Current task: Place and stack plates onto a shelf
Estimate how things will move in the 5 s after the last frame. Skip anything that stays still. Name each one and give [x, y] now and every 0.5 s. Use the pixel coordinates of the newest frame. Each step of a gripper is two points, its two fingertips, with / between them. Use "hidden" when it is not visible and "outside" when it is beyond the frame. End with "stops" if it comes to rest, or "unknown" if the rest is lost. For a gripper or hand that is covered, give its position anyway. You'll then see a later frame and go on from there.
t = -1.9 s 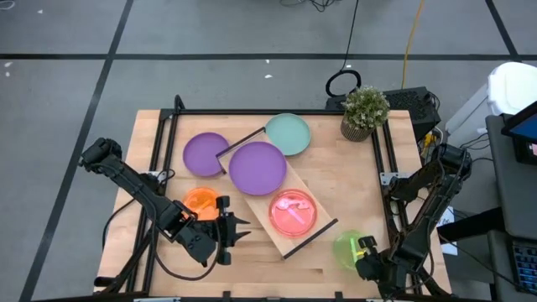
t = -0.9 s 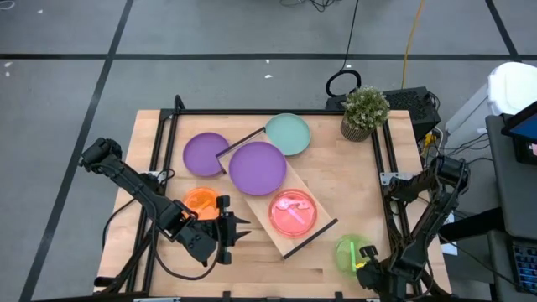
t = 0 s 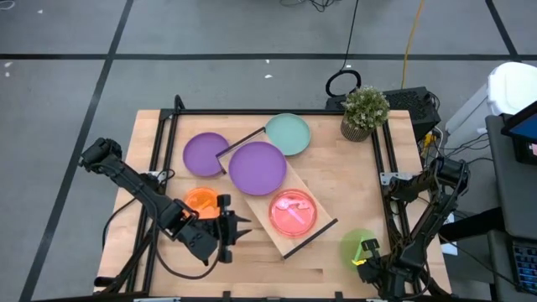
translucent green plate: [359, 249] [360, 244] [361, 229] [360, 198] [342, 189] [320, 190] [297, 205] [293, 210] stops
robot's left gripper: [251, 221]/[251, 229] [252, 219]/[252, 227] [252, 219]/[252, 227] [247, 219]/[248, 228] [242, 225]/[242, 233] [233, 235]/[234, 242] [230, 240]/[231, 248] [230, 239]/[230, 247] [230, 238]/[231, 246] [229, 234]/[230, 241] [218, 201]/[220, 208]
robot's right gripper: [367, 270]/[367, 270] [370, 269]/[370, 269] [372, 250]/[372, 250] [364, 219]/[364, 219] [350, 203]/[350, 203] [327, 211]/[327, 211] [316, 224]/[316, 224] [311, 224]/[311, 224] [311, 228]/[307, 223] [311, 230]/[307, 223] [322, 220]/[319, 211]

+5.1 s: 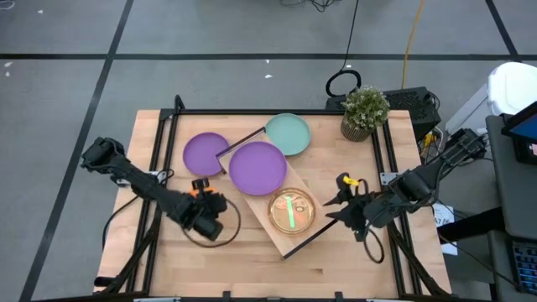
purple plate: [206, 154] [206, 154] [206, 154] [206, 154] [206, 154] [204, 153] [199, 146] [200, 136] [202, 123] [210, 116] [241, 129]
robot's left gripper: [217, 198]/[218, 205] [210, 182]/[211, 188] [202, 175]/[203, 181] [209, 171]/[211, 177] [210, 172]/[211, 178] [207, 172]/[207, 174] [207, 167]/[207, 168] [206, 160]/[206, 160] [201, 149]/[202, 149] [211, 142]/[211, 143] [236, 155]/[236, 156]
robot's right gripper: [325, 215]/[322, 207] [336, 194]/[335, 185] [332, 185]/[332, 177] stops

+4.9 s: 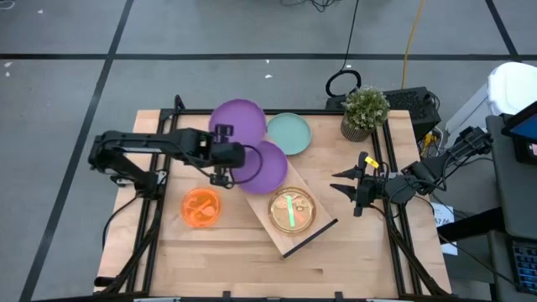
purple plate: [237, 125] [255, 144] [261, 161] [259, 166] stops
robot's left gripper: [232, 153]/[232, 153] [245, 170]/[245, 170] [248, 186]/[248, 186] [248, 190]/[247, 192] [248, 189]/[247, 192] [243, 184]/[243, 187] [240, 178]/[240, 180] [242, 177]/[242, 179] [242, 173]/[243, 176] [235, 168]/[236, 171] [235, 169]/[236, 172]
robot's right gripper: [330, 184]/[331, 176] [330, 184]/[331, 176] [330, 184]/[331, 176] [330, 184]/[331, 176] [328, 180]/[329, 172] [317, 155]/[318, 148] [310, 151]/[310, 144] [305, 152]/[304, 146] stops

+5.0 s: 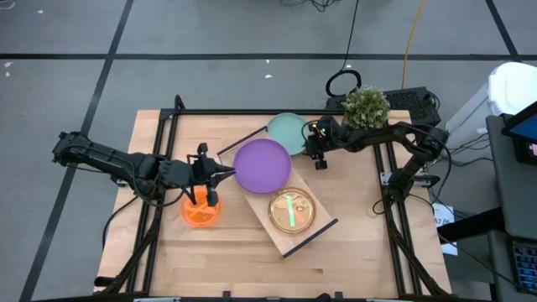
teal plate: [289, 134] [296, 131] [302, 123] [301, 119] [288, 128] [275, 137] [266, 149] [260, 160] stops
robot's left gripper: [235, 169]/[236, 172] [235, 169]/[235, 172] [233, 171]/[234, 174] [231, 176]/[231, 179] [228, 187]/[228, 190] [227, 191]/[227, 194] [225, 190]/[225, 193] stops
robot's right gripper: [301, 151]/[300, 145] [301, 149]/[301, 148] [301, 143]/[301, 143] [305, 133]/[305, 133] [300, 140]/[300, 140] [282, 164]/[282, 164] [271, 176]/[271, 175] [268, 186]/[268, 186] [268, 188]/[268, 186] [269, 187]/[268, 183] [271, 193]/[270, 189]

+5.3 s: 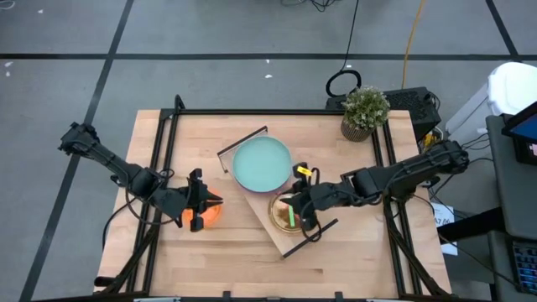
robot's left gripper: [222, 199]/[223, 202] [224, 217]/[224, 220] [222, 226]/[222, 229] [222, 225]/[223, 228] [221, 222]/[224, 235] [214, 219]/[216, 232] [204, 221]/[206, 233] [200, 224]/[200, 231] stops
robot's right gripper: [279, 198]/[278, 193] [287, 213]/[286, 208] [286, 222]/[286, 217] [296, 226]/[295, 221] [305, 238]/[304, 233] [311, 229]/[310, 225] [314, 223]/[313, 218] stops

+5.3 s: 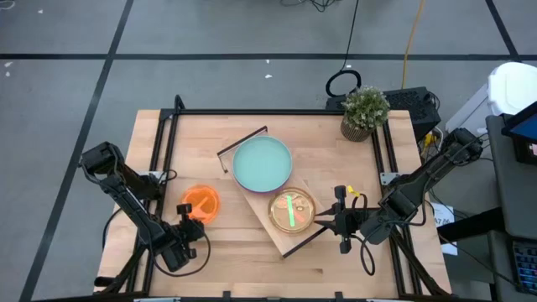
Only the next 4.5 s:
translucent orange plate: [200, 205] [200, 205] [200, 205] [199, 204] [198, 203] [200, 204] [211, 208] [225, 213] [238, 219] [246, 223]
robot's left gripper: [202, 226]/[202, 228] [199, 219]/[200, 229] [198, 220]/[198, 225] [196, 218]/[197, 223] [196, 220]/[196, 221] [195, 219]/[195, 219] [205, 229]/[205, 229] [216, 235]/[216, 235] [221, 240]/[221, 240] [241, 240]/[241, 240]

